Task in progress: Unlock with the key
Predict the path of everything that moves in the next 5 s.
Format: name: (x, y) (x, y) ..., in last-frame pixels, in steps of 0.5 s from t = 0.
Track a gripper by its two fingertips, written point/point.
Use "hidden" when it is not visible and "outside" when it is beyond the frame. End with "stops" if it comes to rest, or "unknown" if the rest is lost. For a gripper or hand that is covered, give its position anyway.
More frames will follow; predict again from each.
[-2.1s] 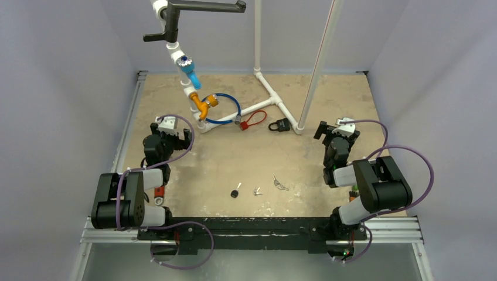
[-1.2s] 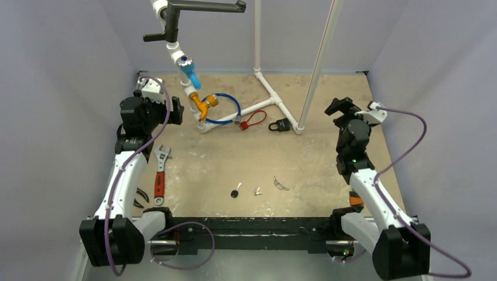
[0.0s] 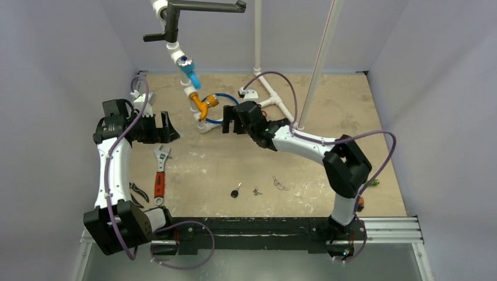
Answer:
blue cable lock: (221, 109) (221, 109) (221, 109) (220, 109) (220, 111) (228, 121) (225, 149) (210, 155) (200, 158) stops
robot's left gripper: (161, 136)/(179, 136) (161, 138)/(179, 138) (162, 139)/(180, 139) (163, 139)/(181, 140) (162, 141)/(180, 142) (162, 141)/(180, 143) (163, 141)/(181, 142) (165, 144)/(182, 146) stops
robot's right gripper: (224, 122)/(243, 121) (229, 118)/(246, 118) (228, 115)/(243, 115) (232, 116)/(240, 116) (236, 120)/(239, 120) (247, 127)/(251, 127) (251, 146)/(254, 146) (222, 154)/(225, 153) (216, 147)/(229, 144) (241, 113)/(252, 112) (242, 121)/(248, 121)

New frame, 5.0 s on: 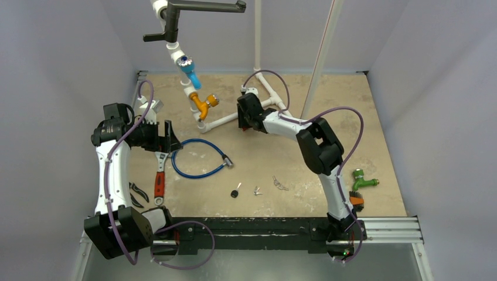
red cable padlock: (252, 120) (256, 134) (247, 156) stops
black padlock: hidden (280, 125) (280, 125) hidden hidden hidden hidden hidden (270, 160) stops
robot's left gripper: (166, 144)/(182, 147) (167, 144)/(183, 146) (167, 144)/(183, 147) (168, 146)/(184, 149) (168, 148)/(184, 152) (168, 148)/(184, 152) (170, 152)/(185, 157) (172, 158)/(186, 165) (176, 161)/(190, 170) stops
robot's right gripper: (242, 121)/(247, 121) (246, 136)/(250, 135) (238, 147)/(247, 146) (257, 118)/(266, 118) (263, 126)/(272, 126) (267, 134)/(269, 134) (261, 165)/(264, 165) (257, 163)/(267, 162) (253, 193)/(263, 189) (251, 195)/(261, 191) (253, 196)/(258, 194)

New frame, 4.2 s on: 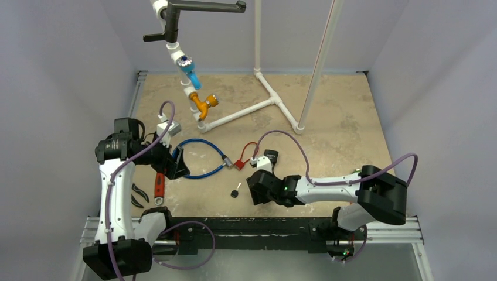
small silver keys: hidden hidden hidden hidden hidden (228, 176) hidden hidden hidden hidden (212, 181)
robot's left gripper: (177, 162)/(190, 172) (175, 162)/(189, 173) (174, 162)/(188, 173) (174, 163)/(188, 174) (182, 164)/(193, 183) (200, 164)/(206, 190) (214, 165)/(213, 193) (218, 168)/(217, 187) (218, 179)/(218, 182) (218, 180)/(218, 182) (219, 169)/(217, 191)
robot's right gripper: (253, 196)/(263, 192) (251, 194)/(259, 191) (253, 197)/(256, 195) (256, 195)/(256, 195) (246, 187)/(246, 187) (228, 178)/(228, 178) (220, 185)/(220, 185) (216, 184)/(216, 184) (218, 177)/(218, 177) stops

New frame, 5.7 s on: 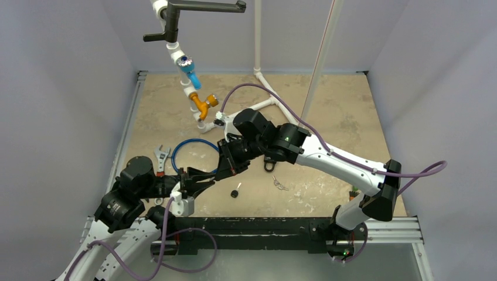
small silver keys: (213, 180) hidden (231, 210) (229, 212) (229, 212) hidden hidden hidden hidden (212, 186) (211, 186)
robot's left gripper: (215, 177)/(215, 182) (217, 180)/(217, 181) (220, 186)/(220, 186) (209, 166)/(211, 179) (192, 164)/(199, 176) (192, 166)/(199, 179) (190, 166)/(198, 178) (193, 167)/(199, 179) (203, 177)/(204, 193) (206, 177)/(206, 188) (207, 187)/(207, 189)
robot's right gripper: (217, 177)/(217, 177) (217, 177)/(217, 177) (214, 175)/(214, 175) (241, 194)/(249, 189) (232, 214)/(237, 203) (228, 215)/(232, 206) (229, 209)/(230, 209) (231, 205)/(231, 205) (222, 190)/(222, 190) (214, 181)/(214, 181) (212, 181)/(212, 181)

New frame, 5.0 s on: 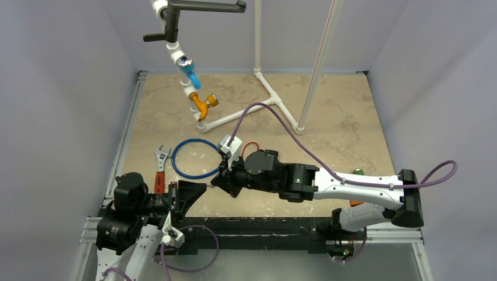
robot's left gripper: (207, 187)/(207, 189) (207, 189)/(207, 189) (206, 172)/(207, 173) (206, 170)/(207, 180) (210, 171)/(213, 191) (214, 183)/(214, 184) (211, 183)/(211, 183) (209, 184)/(209, 184) (207, 186)/(207, 186) stops
robot's right gripper: (212, 180)/(212, 180) (212, 180)/(212, 180) (212, 179)/(212, 179) (214, 177)/(214, 177) (213, 176)/(213, 176) (210, 174)/(210, 174) (215, 174)/(215, 174) (216, 175)/(216, 175) (216, 185)/(224, 173) (203, 185)/(206, 172) (211, 188)/(212, 181)

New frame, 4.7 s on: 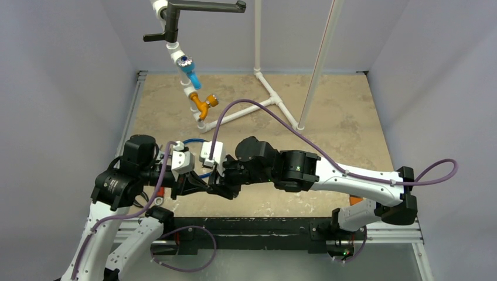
robot's left gripper: (209, 188)/(209, 188) (209, 190)/(209, 190) (209, 184)/(208, 196) (201, 173)/(203, 192) (207, 180)/(207, 180) (207, 181)/(207, 181) (207, 188)/(207, 188) (208, 182)/(208, 182) stops
robot's right gripper: (208, 190)/(210, 178) (211, 186)/(211, 184) (210, 186)/(210, 186) (217, 185)/(217, 185) (213, 183)/(213, 183) (213, 182)/(213, 181) (211, 185)/(218, 168) (214, 195)/(215, 175) (212, 188)/(212, 178) (210, 189)/(211, 179) (211, 182)/(211, 182)

